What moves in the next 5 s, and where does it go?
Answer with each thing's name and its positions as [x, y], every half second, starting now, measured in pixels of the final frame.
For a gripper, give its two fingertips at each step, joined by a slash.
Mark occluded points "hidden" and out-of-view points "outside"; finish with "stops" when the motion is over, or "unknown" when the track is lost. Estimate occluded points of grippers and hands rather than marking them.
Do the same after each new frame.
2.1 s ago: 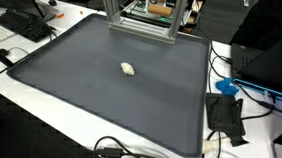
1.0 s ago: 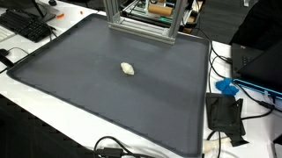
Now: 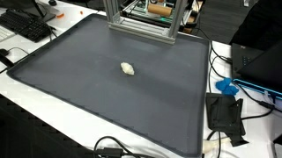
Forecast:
wooden roller with handle: [160, 7] [160, 7] [159, 5] [152, 1] [141, 10] [131, 20] [130, 35] [129, 50] [129, 58] [129, 62] [126, 64]
black robot gripper: outside outside outside outside outside outside outside [115, 35]/[136, 32] [116, 38]/[136, 34] [116, 43]/[135, 38] [112, 46]/[132, 42]

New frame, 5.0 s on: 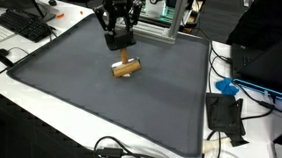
white dough: [125, 70] [119, 68] [118, 66] [119, 67] [126, 70] [130, 72] stops
wooden roller with handle: [126, 64] [119, 59] [116, 54] [118, 54] [125, 56] [130, 59] [133, 60] [135, 62] [140, 66] [141, 68] [136, 64]
black robot gripper: [112, 46]/[132, 42] [104, 41]/[125, 38] [100, 38]/[121, 35] [105, 39]/[124, 35] [112, 42]/[130, 37] [119, 44]/[136, 38] [122, 45]/[139, 39] [123, 47]/[141, 41] [128, 51]/[146, 45] [129, 53]/[146, 46] [124, 49]/[142, 43]

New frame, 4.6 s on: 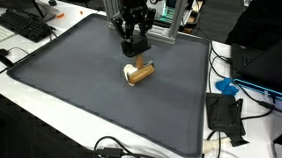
wooden roller with handle: [141, 68] [135, 63] [129, 57] [125, 52] [123, 46] [126, 48] [126, 56] [124, 64] [125, 64] [128, 62] [131, 60]
black robot gripper: [129, 53]/[146, 47] [123, 48]/[141, 43] [117, 43]/[136, 39] [112, 37]/[132, 33] [108, 27]/[129, 26] [113, 25]/[131, 28] [116, 32]/[131, 37] [117, 41]/[129, 48] [120, 41]/[132, 48] [122, 39]/[135, 46] [124, 38]/[138, 45]

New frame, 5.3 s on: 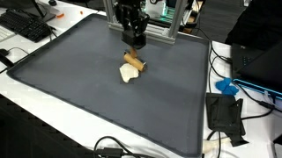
wooden roller with handle: [134, 59] [134, 59] [133, 60] [130, 62] [127, 64] [126, 65] [127, 65] [129, 64] [132, 62] stops
black robot gripper: [127, 38]/[140, 45] [127, 38]/[140, 45] [125, 37]/[139, 44] [123, 39]/[136, 46] [121, 42]/[133, 50] [121, 43]/[132, 51] [122, 43]/[133, 50] [124, 42]/[136, 49] [127, 40]/[139, 48] [127, 39]/[141, 46] [126, 39]/[141, 46]

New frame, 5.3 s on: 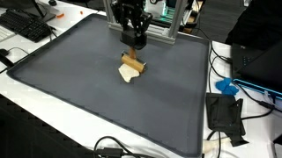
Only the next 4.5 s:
wooden roller with handle: [133, 60] [128, 60] [128, 58] [131, 60] [134, 62] [139, 65] [140, 65] [137, 63] [133, 61] [129, 58]
black robot gripper: [125, 39]/[141, 46] [117, 38]/[137, 42] [116, 40]/[137, 40] [120, 43]/[139, 40] [125, 46]/[142, 41] [129, 49]/[147, 44] [129, 50]/[147, 44] [125, 48]/[143, 42] [121, 45]/[139, 40] [117, 43]/[136, 39]

